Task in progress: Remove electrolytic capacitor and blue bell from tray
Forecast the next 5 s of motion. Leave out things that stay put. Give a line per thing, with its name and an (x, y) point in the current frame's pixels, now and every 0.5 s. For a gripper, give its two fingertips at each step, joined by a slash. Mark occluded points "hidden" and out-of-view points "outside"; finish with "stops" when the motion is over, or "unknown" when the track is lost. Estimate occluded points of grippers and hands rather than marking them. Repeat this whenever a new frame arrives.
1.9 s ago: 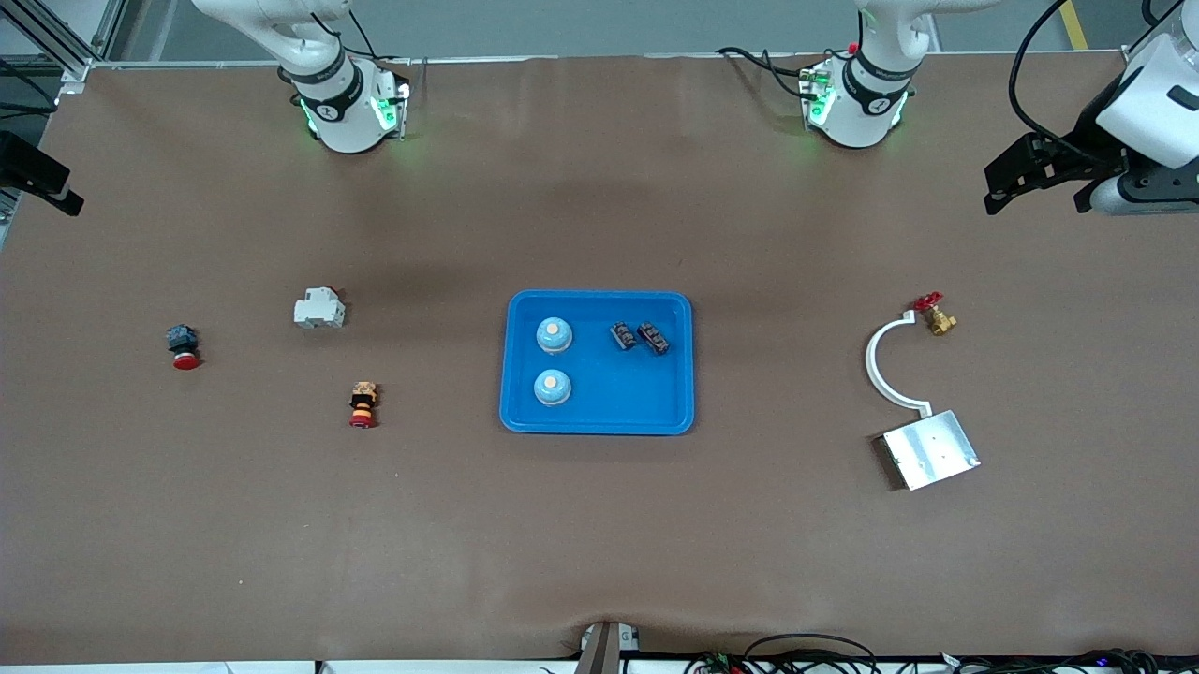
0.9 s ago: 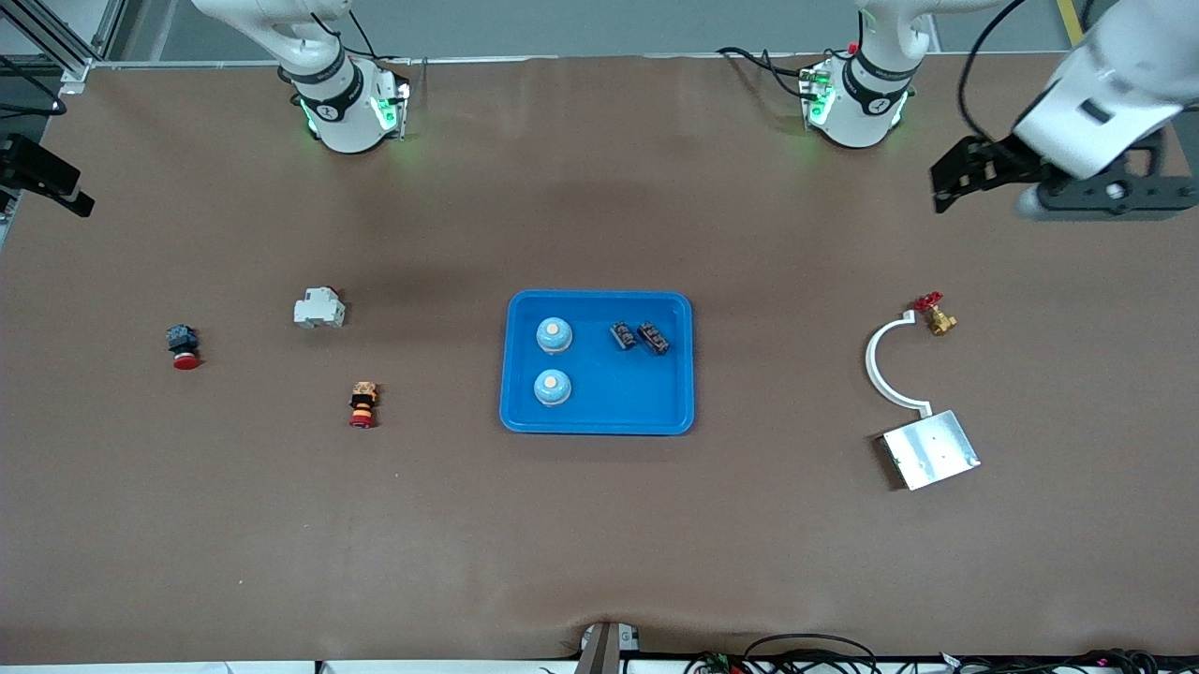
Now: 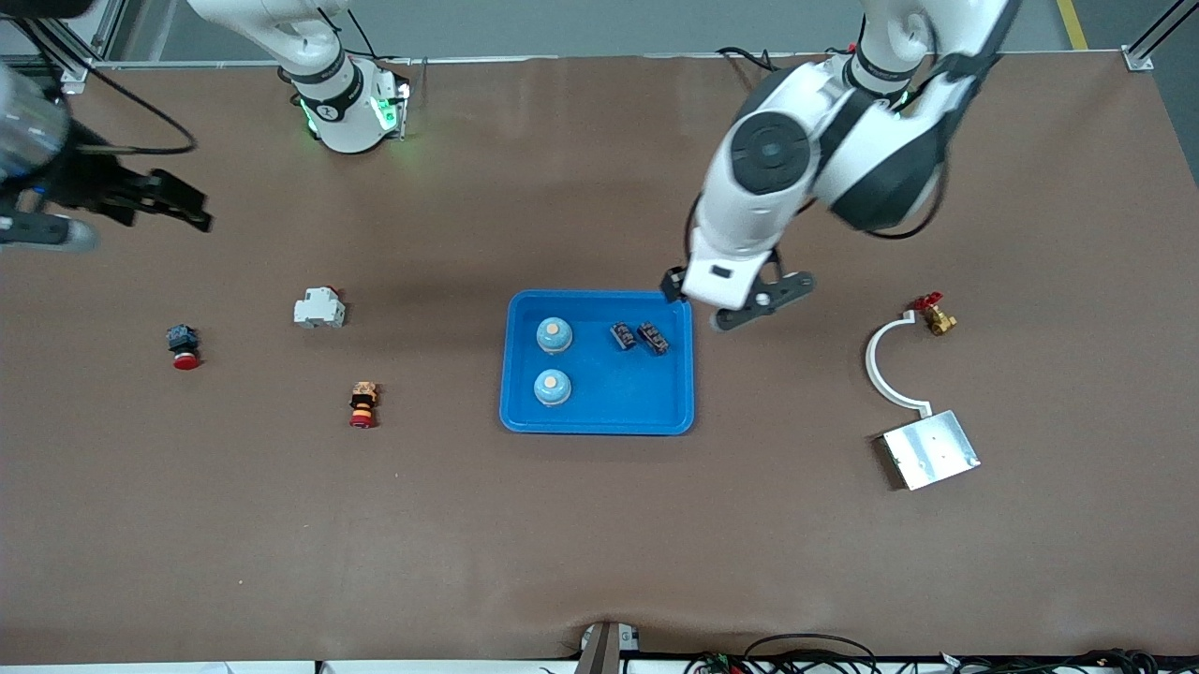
blue bell: (553, 386) (553, 386) (553, 386) (553, 386) (553, 386) (553, 386) (553, 386) (550, 382) (519, 376) (412, 342) (313, 299)
dark electrolytic capacitor: (654, 339) hidden hidden hidden hidden hidden hidden hidden hidden hidden (843, 397)
robot's left gripper: (680, 298)/(734, 272) (636, 339)/(673, 303) (642, 351)/(665, 319) (642, 354)/(662, 326) (650, 358)/(660, 346) (759, 372)/(771, 358) (830, 367)/(842, 355) (835, 389)/(847, 377) (835, 404)/(846, 393) (827, 418)/(858, 384) (732, 400)/(761, 360)
robot's right gripper: (140, 220)/(209, 225) (300, 252)/(359, 263) (411, 304)/(459, 324) (501, 343)/(542, 367) (520, 366)/(560, 391) (532, 373)/(571, 397) (535, 378)/(575, 401) (540, 373)/(568, 390) (516, 357)/(548, 373) (381, 342)/(417, 348) (297, 297)/(333, 298)

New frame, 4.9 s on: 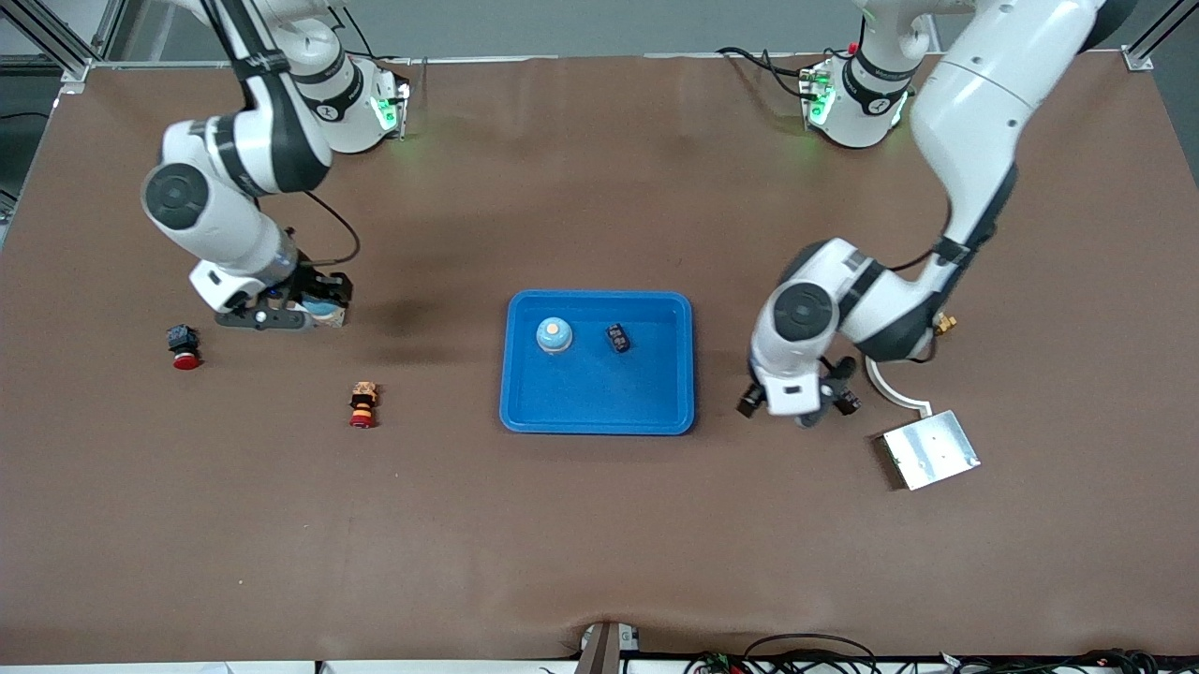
blue bell: (320, 301) (279, 288) (257, 279) (251, 292) (240, 296) stops
robot's left gripper: (754, 405)/(784, 366) (646, 364)/(681, 329) (614, 355)/(653, 332) (609, 349)/(632, 337) (617, 353)/(632, 344) (702, 376)/(720, 367) (783, 379)/(803, 370) (860, 374)/(878, 362) (881, 358)/(898, 347) (917, 367)/(934, 357) (918, 369)/(941, 356)
robot's right gripper: (312, 303)/(347, 304) (265, 289)/(299, 286) (243, 280)/(275, 276) (239, 294)/(270, 288) (226, 299)/(257, 293) (225, 297)/(256, 292) (227, 301)/(258, 296) (219, 304)/(262, 296) (229, 298)/(273, 290) (317, 284)/(362, 289) (448, 254)/(492, 269)

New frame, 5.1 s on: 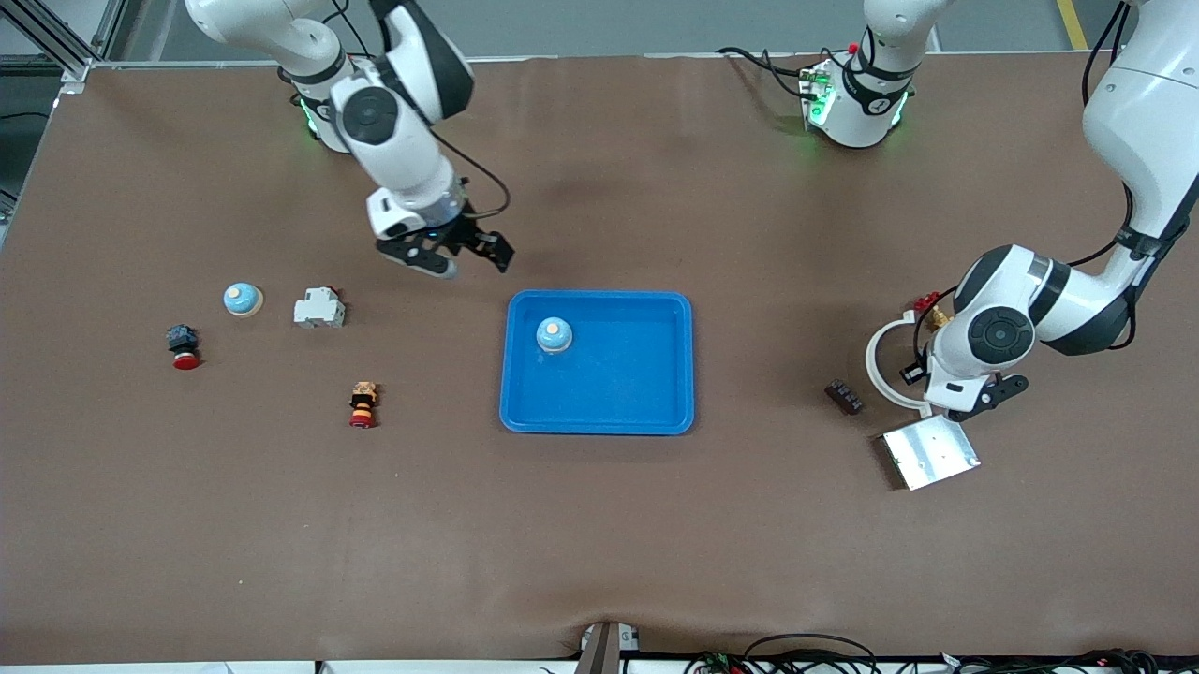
blue bell: (555, 335) (555, 335) (555, 335) (555, 335) (555, 336) (554, 339) (552, 343) (501, 347) (418, 352) (334, 354) (286, 358)
robot's left gripper: (917, 370)/(943, 356) (929, 405)/(977, 377) (947, 404)/(1006, 380) (982, 404)/(1049, 384) (974, 394)/(1044, 375) (968, 391)/(1039, 373) (965, 386)/(1038, 368) (919, 364)/(988, 345) (985, 308)/(1059, 295) (1007, 269)/(1087, 264) (1008, 264)/(1088, 259)
robot's right gripper: (459, 252)/(503, 267) (526, 268)/(568, 288) (535, 303)/(576, 324) (532, 319)/(572, 340) (539, 326)/(579, 348) (537, 330)/(576, 350) (543, 337)/(572, 351) (510, 348)/(541, 363) (387, 355)/(424, 362) (319, 359)/(354, 358) (263, 363)/(298, 357)

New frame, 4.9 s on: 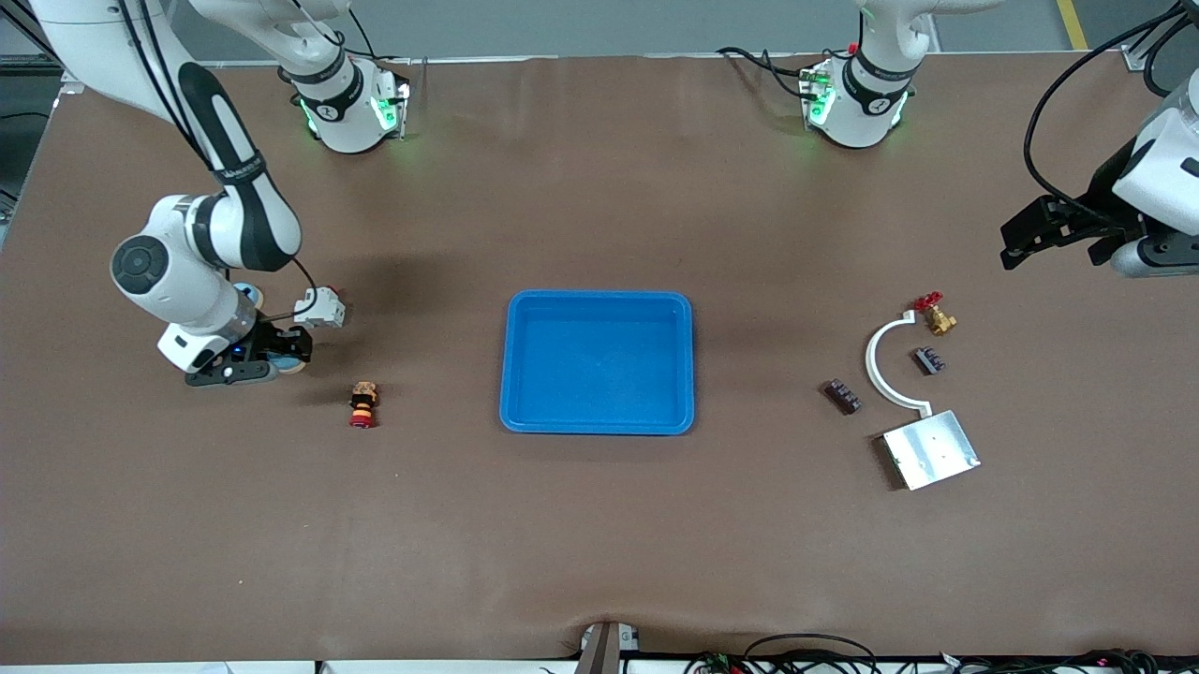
robot's right gripper: (270, 363)/(305, 358) (255, 368)/(289, 362) (262, 369)/(295, 364) (280, 372)/(312, 367) (281, 375)/(314, 371) (275, 379)/(320, 372) (299, 365)/(347, 361) (256, 321)/(311, 316) (115, 292)/(182, 294) (63, 264)/(136, 267) (39, 222)/(115, 225)

